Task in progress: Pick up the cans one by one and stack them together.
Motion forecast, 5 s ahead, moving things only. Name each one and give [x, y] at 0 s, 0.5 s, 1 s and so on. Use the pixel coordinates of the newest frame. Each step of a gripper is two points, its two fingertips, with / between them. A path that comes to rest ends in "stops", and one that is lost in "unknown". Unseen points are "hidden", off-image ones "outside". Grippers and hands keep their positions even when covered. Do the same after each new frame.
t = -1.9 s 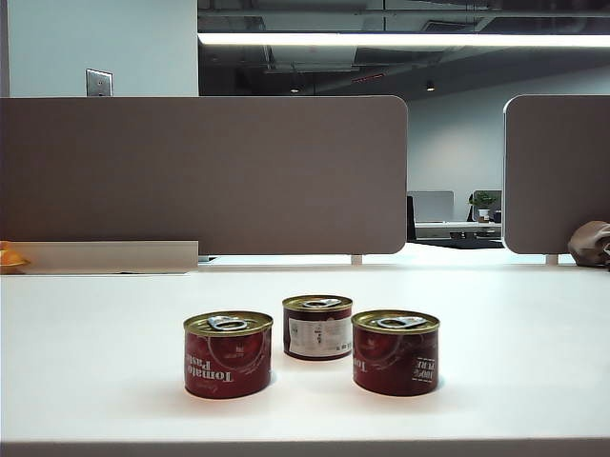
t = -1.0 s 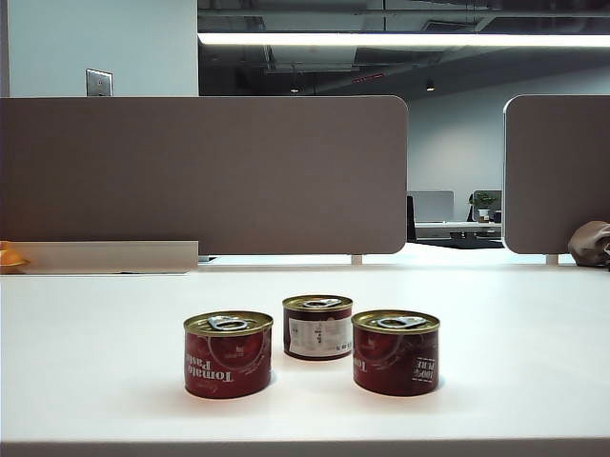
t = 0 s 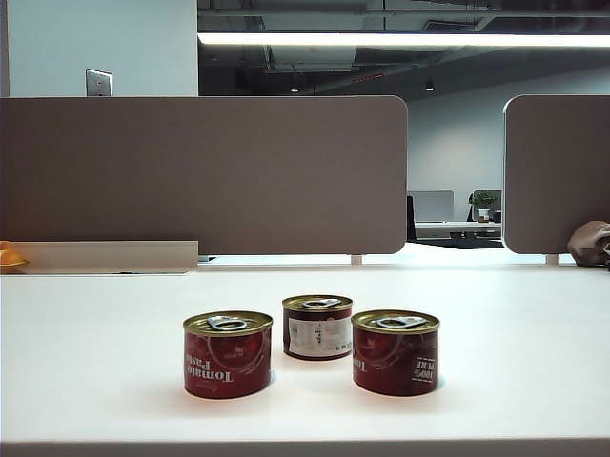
red tomato paste can: [396, 352] [396, 352] [396, 352] [396, 352] [396, 352] [396, 352] [396, 352] [395, 350] [392, 334] [360, 277] [333, 253]
robot's right gripper: outside outside outside outside [509, 174]/[517, 173] [383, 243]/[413, 243] [368, 309]/[407, 307] [372, 367]/[412, 358] [373, 352]/[400, 345] [338, 251]/[367, 256] [306, 259]/[338, 263]

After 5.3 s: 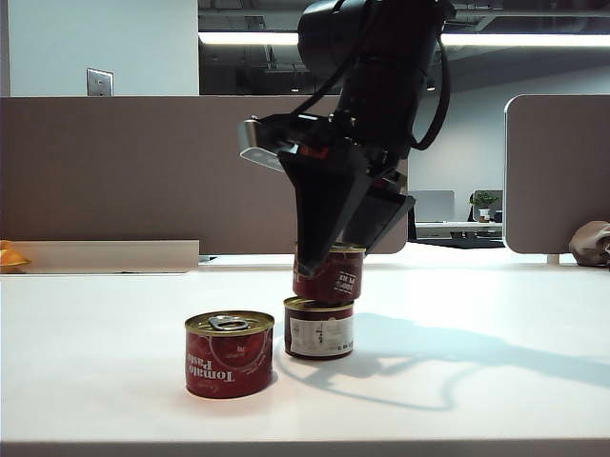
red tomato paste can: [328, 273] [317, 278] [305, 279] [296, 276] [288, 272] [289, 276] stops
red can with white label: [317, 328] [307, 328] [294, 328] [288, 325] stops
robot's left gripper: outside outside outside outside outside outside outside outside/[1, 66] [127, 191]/[155, 163] [173, 275]/[241, 249] [197, 317]/[268, 299]
robot's right gripper: [305, 274]/[338, 276] [284, 280]/[318, 282] [284, 280]/[317, 282] [271, 278]/[305, 278] [252, 239]/[285, 237] [268, 279]/[301, 275] [257, 280]/[306, 276] outside outside outside outside

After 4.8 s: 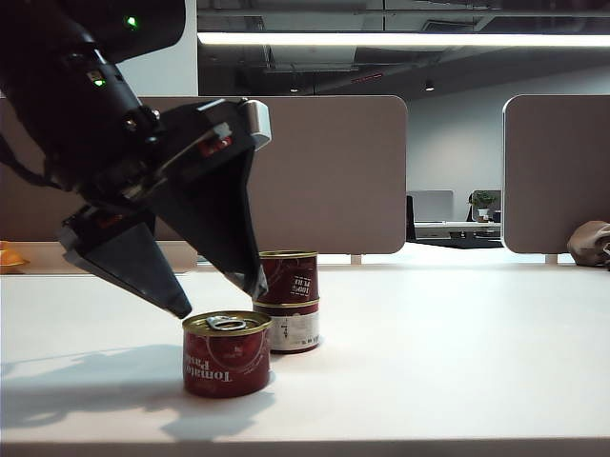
red tomato paste can: [228, 354] [228, 354] [221, 353] [217, 349] [230, 339] [227, 229] [257, 159] [272, 206] [281, 228] stops
robot's left gripper: [188, 315]/[259, 296] [205, 333]/[277, 319] [205, 351]/[268, 343] [201, 361]/[252, 359] [214, 345]/[260, 344] [206, 236]/[250, 228] [241, 167]/[285, 152] [258, 212]/[300, 202] [269, 229]/[312, 219] [270, 229]/[313, 219] [262, 232]/[309, 223]

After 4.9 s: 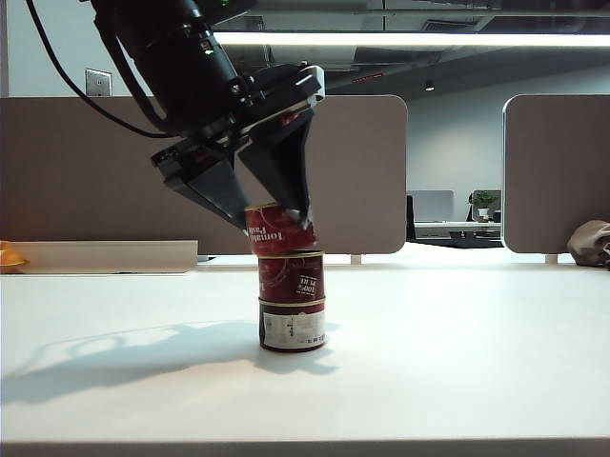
red tomato paste can: [291, 278] [296, 279] [301, 279] stops
red can with white label: [292, 324] [297, 325] [302, 326] stops
red tomato paste can: [281, 228] [286, 228] [292, 228] [299, 229] [303, 231] stops
robot's left gripper: [261, 233]/[309, 224] [270, 235]/[317, 225] [276, 235]/[324, 223] [288, 214]/[335, 199] [291, 197]/[334, 182] [298, 35]/[300, 33] outside outside outside outside outside

